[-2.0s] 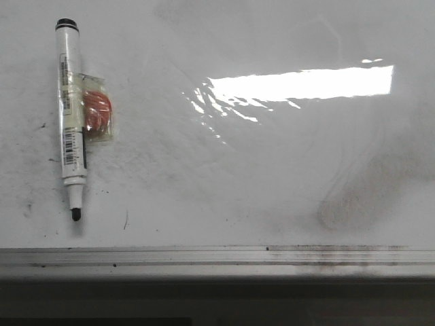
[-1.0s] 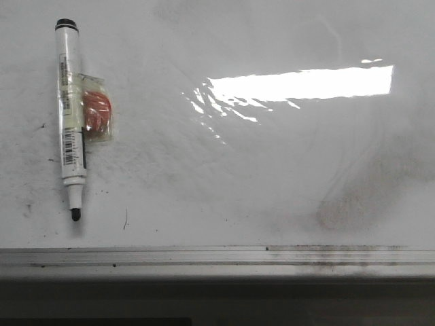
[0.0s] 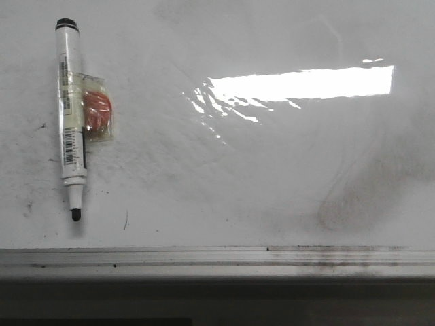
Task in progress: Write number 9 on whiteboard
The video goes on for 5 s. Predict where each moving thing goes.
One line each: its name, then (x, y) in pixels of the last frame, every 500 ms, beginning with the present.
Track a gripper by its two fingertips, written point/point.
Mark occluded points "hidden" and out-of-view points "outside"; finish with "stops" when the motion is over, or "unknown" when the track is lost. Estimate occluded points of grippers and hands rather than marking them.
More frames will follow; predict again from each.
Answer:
white marker with taped red magnet: (74, 115) (71, 115) (71, 115) (71, 115) (71, 115) (71, 115) (74, 115) (97, 128) (134, 150) (142, 121) (134, 85)
left gripper: outside outside outside outside outside (67, 155)/(60, 152) (110, 152)/(102, 147) (112, 169)/(105, 164) (127, 197)/(120, 182) (119, 171)/(113, 144) (110, 136)/(102, 105)
right gripper: outside outside outside outside outside outside outside outside outside (268, 39)/(321, 35) (168, 44)/(232, 40)

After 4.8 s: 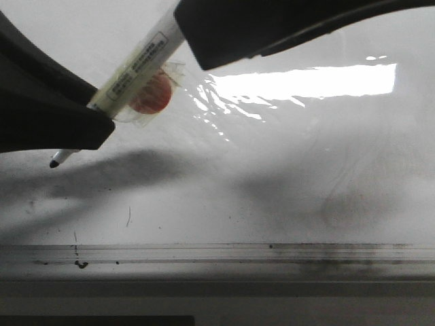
white marker with taped red magnet: (129, 84) (142, 85) (151, 97) (163, 82) hidden (235, 1) hidden (246, 35) (225, 45) (190, 61) (185, 63)
left gripper: (107, 134)/(99, 105) (115, 138)/(107, 105) (113, 140)/(104, 96) (109, 141)/(100, 87) outside outside outside (13, 41)/(7, 37) (73, 81)/(61, 66) (174, 148)/(152, 113) (173, 141)/(149, 115)
right gripper: (190, 44)/(248, 41) (135, 44)/(207, 40) (141, 72)/(190, 67) (158, 101)/(182, 95) outside outside outside (266, 3)/(291, 11) (240, 14)/(270, 23) (196, 31)/(235, 43) (182, 18)/(242, 35)

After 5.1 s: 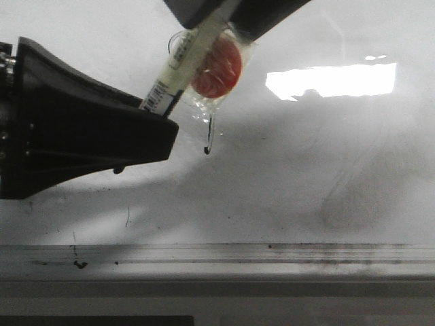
white marker with taped red magnet: (185, 63) (80, 58) (90, 71) (99, 85) stops
left gripper: (173, 141)/(150, 115) (95, 112)/(78, 124) (110, 116)/(88, 131) (124, 119)/(99, 138) (59, 31)/(47, 44) outside outside outside outside outside outside
right gripper: (179, 16)/(243, 34) (196, 20)/(277, 35) (195, 18)/(277, 33) (194, 15)/(276, 30) outside outside outside outside outside outside outside

